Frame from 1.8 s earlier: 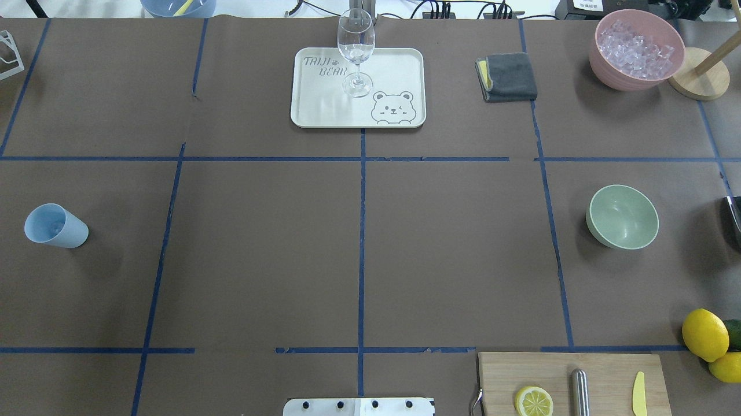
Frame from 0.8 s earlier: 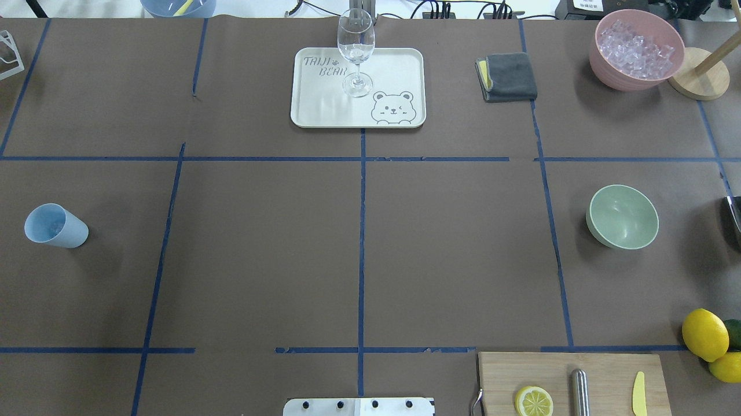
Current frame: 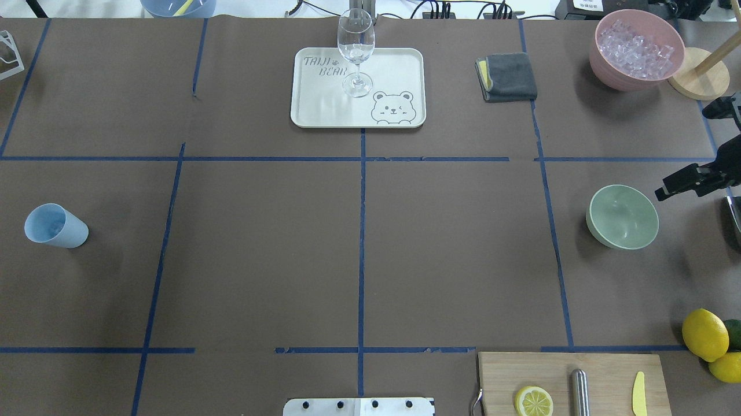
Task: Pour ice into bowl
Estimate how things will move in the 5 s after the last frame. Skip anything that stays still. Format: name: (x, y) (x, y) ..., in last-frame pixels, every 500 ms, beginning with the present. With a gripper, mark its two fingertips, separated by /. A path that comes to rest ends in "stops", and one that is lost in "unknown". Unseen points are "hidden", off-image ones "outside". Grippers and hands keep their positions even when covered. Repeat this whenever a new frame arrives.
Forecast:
green bowl: (622, 217) (622, 217) (620, 218) (585, 213) (514, 204) (413, 211) (317, 226) (281, 233) stops
robot's left gripper: outside outside outside outside outside outside outside outside outside outside outside/(7, 188)
robot's right gripper: (647, 200)/(684, 197) (628, 217)/(664, 217) (631, 225)/(649, 224) (619, 217)/(622, 217) (514, 214)/(517, 215) (379, 234)/(382, 235) (312, 244)/(315, 246) (307, 248)/(314, 252) (294, 213)/(330, 236) (408, 156)/(446, 183) (451, 151)/(490, 175)

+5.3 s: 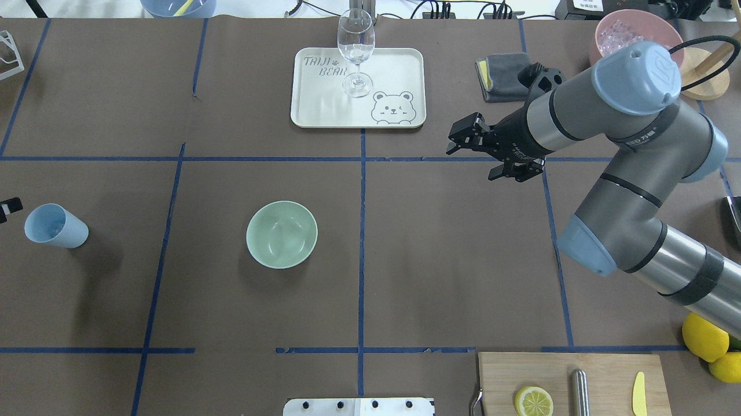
robot's left gripper: outside/(18, 202) (3, 219)/(43, 217) (5, 230)/(50, 231) (18, 246)/(64, 248) (28, 249)/(74, 249) (29, 243)/(75, 243) (42, 244)/(88, 245) (45, 243)/(90, 244) (41, 234)/(86, 233) (39, 230)/(84, 228) (43, 229)/(88, 227)

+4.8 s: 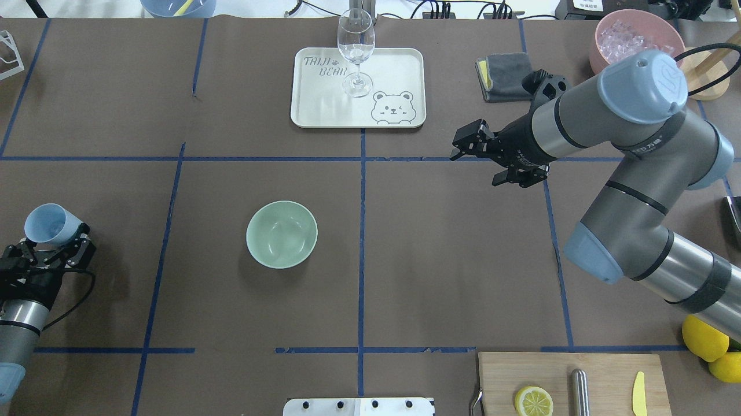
light blue cup: (56, 225) (56, 225) (59, 221) (71, 205) (97, 191) (147, 179) (190, 190) (226, 204) (249, 208) (250, 209) (244, 218)
clear ice cubes: (59, 230) (59, 230) (63, 225) (74, 211) (100, 197) (149, 185) (189, 195) (223, 207) hidden hidden hidden
robot's left gripper: (40, 229)/(85, 227) (47, 229)/(91, 227) (49, 225)/(88, 223) (55, 212)/(87, 212) (118, 180)/(149, 186) (160, 165)/(193, 176) (188, 179)/(220, 195) (221, 184)/(245, 205) (234, 184)/(248, 207) (241, 184)/(243, 208) (244, 195)/(237, 217)
robot's right gripper: (453, 157)/(491, 180) (453, 157)/(491, 180) (452, 157)/(491, 180) (452, 157)/(490, 180) (452, 154)/(490, 177) (455, 151)/(494, 175) (470, 153)/(509, 177) (474, 156)/(512, 180) (476, 157)/(514, 181) stops

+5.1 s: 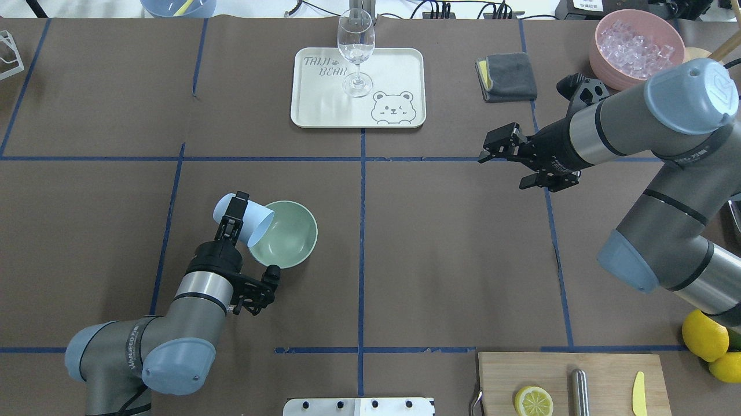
light blue cup: (243, 220) (238, 216) (234, 213) (235, 211) (217, 210) (185, 208) (117, 216) (47, 224) (42, 226) stops
robot's left gripper: (244, 195)/(236, 218) (239, 194)/(229, 215) (235, 189)/(225, 209) (234, 187)/(227, 208) (206, 185)/(212, 209) (151, 191)/(176, 212) (95, 203)/(130, 218) (44, 213)/(80, 224) (39, 218)/(75, 227) stops

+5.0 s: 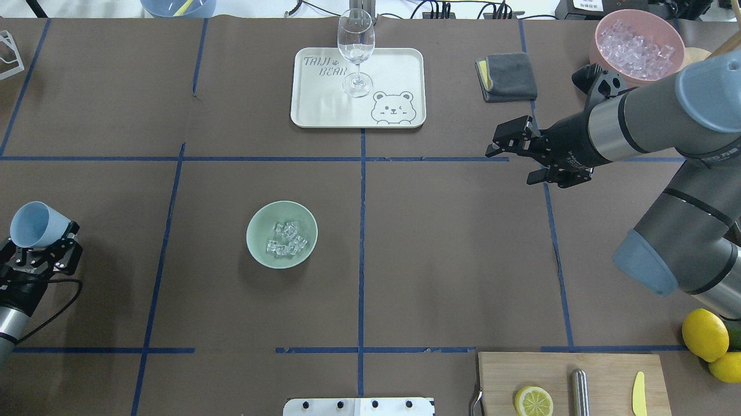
light blue cup: (42, 225) (56, 229) stops
robot's left gripper: (43, 222)/(75, 224) (57, 226)/(88, 229) (60, 228)/(91, 231) (62, 229)/(92, 232) (58, 231)/(100, 237) (57, 229)/(100, 235) (45, 232)/(88, 239) (39, 247)/(80, 258) (20, 267)/(59, 283) outside/(21, 306) outside/(2, 271)
robot's right gripper: (488, 154)/(526, 178) (488, 154)/(525, 179) (487, 154)/(525, 179) (487, 154)/(525, 179) (487, 154)/(524, 179) (487, 154)/(524, 179) (487, 153)/(525, 178) (488, 153)/(526, 179) (489, 154)/(527, 180) (471, 163)/(510, 188) (407, 194)/(447, 218)

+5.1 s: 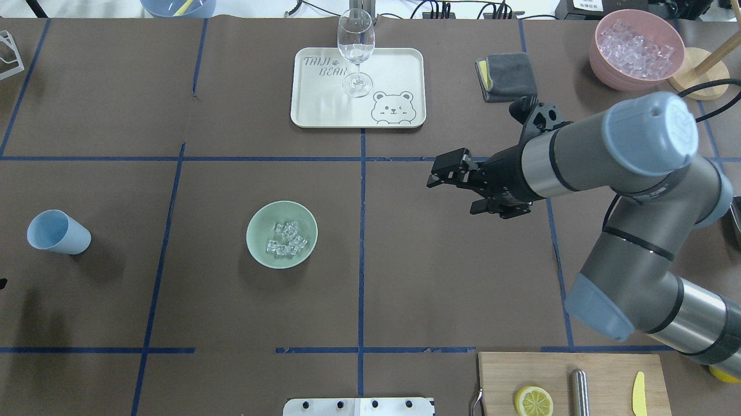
green bowl: (281, 235) (281, 235) (281, 235) (281, 235) (281, 235) (284, 229) (286, 222) (314, 212) (439, 197) (560, 199) (610, 205)
clear ice cubes: (286, 239) (286, 239) (286, 239) (286, 239) (286, 239) (287, 235) (289, 229) (316, 221) (434, 207) (548, 209) (595, 214)
robot's left gripper: outside/(3, 267) outside/(5, 209) outside outside outside stops
robot's right gripper: (400, 198)/(441, 221) (335, 221)/(377, 241) (301, 222)/(342, 241) (294, 226)/(332, 242) (297, 235)/(333, 245) (310, 243)/(322, 246) (313, 241)/(315, 242) (370, 220)/(372, 221) (483, 205)/(486, 206) (598, 204)/(600, 205) (649, 216)/(651, 216)

